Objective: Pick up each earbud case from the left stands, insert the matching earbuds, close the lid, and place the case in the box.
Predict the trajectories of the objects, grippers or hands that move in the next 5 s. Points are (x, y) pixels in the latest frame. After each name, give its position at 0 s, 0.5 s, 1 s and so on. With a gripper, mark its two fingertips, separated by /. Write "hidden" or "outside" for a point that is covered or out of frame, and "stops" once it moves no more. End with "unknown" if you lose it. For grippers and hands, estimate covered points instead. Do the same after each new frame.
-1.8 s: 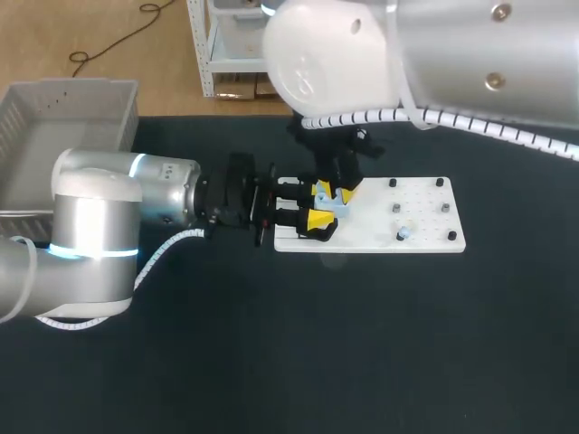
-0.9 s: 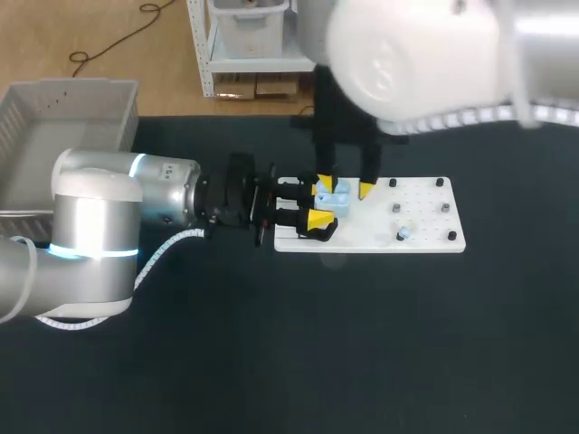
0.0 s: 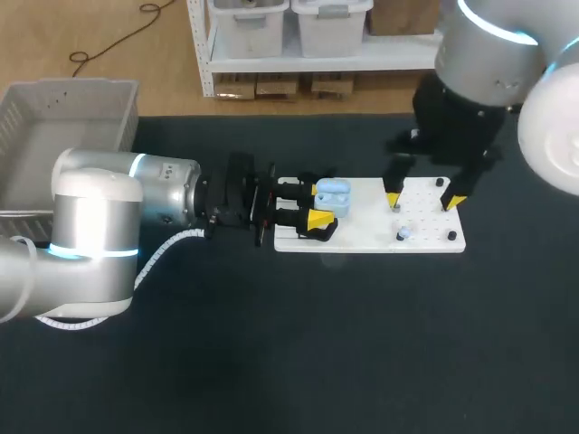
light blue earbud case: (332, 199) (332, 199) (332, 199) (323, 199) (315, 200) stops
light blue earbud: (340, 199) (340, 199) (340, 199) (332, 200) (323, 201) stops
grey plastic box: (54, 158) (54, 158) (54, 158) (51, 150) (47, 141) stops
robot's left gripper: (334, 201)/(333, 213) (334, 201)/(333, 213) (334, 201)/(333, 213) (318, 197)/(317, 210) (316, 202)/(315, 216) stops
robot's right gripper: (396, 204)/(444, 206) (411, 217)/(440, 221) (402, 219)/(435, 229) (401, 222)/(432, 233) (399, 230)/(425, 239) (399, 230)/(421, 239) (397, 228)/(418, 239) (397, 231)/(416, 241) stops

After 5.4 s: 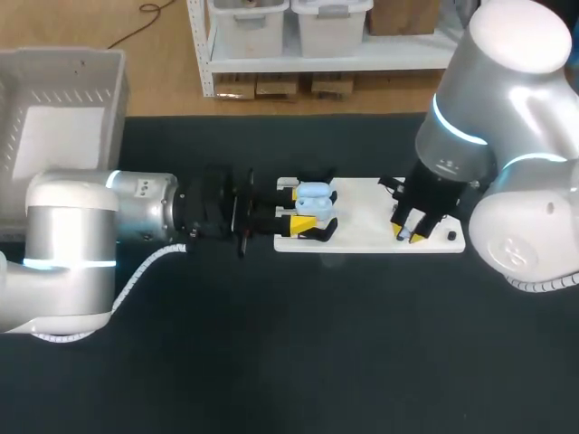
light blue earbud: (405, 232) (405, 226) (409, 212) (397, 191) (373, 182) (350, 184) (330, 186) (318, 189) (310, 192) stops
robot's right gripper: (401, 234)/(412, 240) (401, 234)/(410, 238) (405, 221)/(416, 225) (396, 186)/(408, 189) (350, 187)/(362, 187) (337, 187)/(349, 187) (321, 190)/(333, 188) (311, 194)/(322, 191) (304, 197)/(316, 194) stops

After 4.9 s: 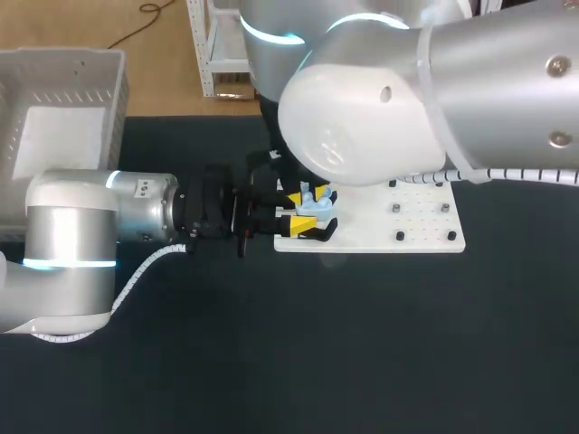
light blue earbud case: (314, 202) (314, 202) (314, 202) (314, 202) (314, 202) (314, 202) (314, 206) (308, 199) (285, 182) (212, 148) (139, 114)
grey plastic box: (45, 138) (45, 138) (45, 138) (45, 138) (45, 138) (45, 138) (45, 138) (47, 141) (50, 147) (52, 152) (53, 157)
robot's left gripper: (316, 205)/(315, 218) (316, 205)/(315, 218) (316, 205)/(315, 218) (316, 205)/(315, 218) (316, 205)/(315, 218) (316, 205)/(315, 218) (316, 205)/(315, 218) (316, 205)/(315, 218) (292, 180)/(293, 194) (249, 129)/(252, 143) (160, 87)/(167, 100)
robot's right gripper: (303, 201)/(314, 198) (303, 200)/(314, 197) (303, 200)/(314, 197) (294, 201)/(318, 195) (307, 164)/(369, 161) (322, 175)/(381, 175) (321, 186)/(381, 186) (318, 172)/(379, 172) (366, 172)/(425, 169) (380, 177)/(438, 176) (380, 178)/(439, 177)

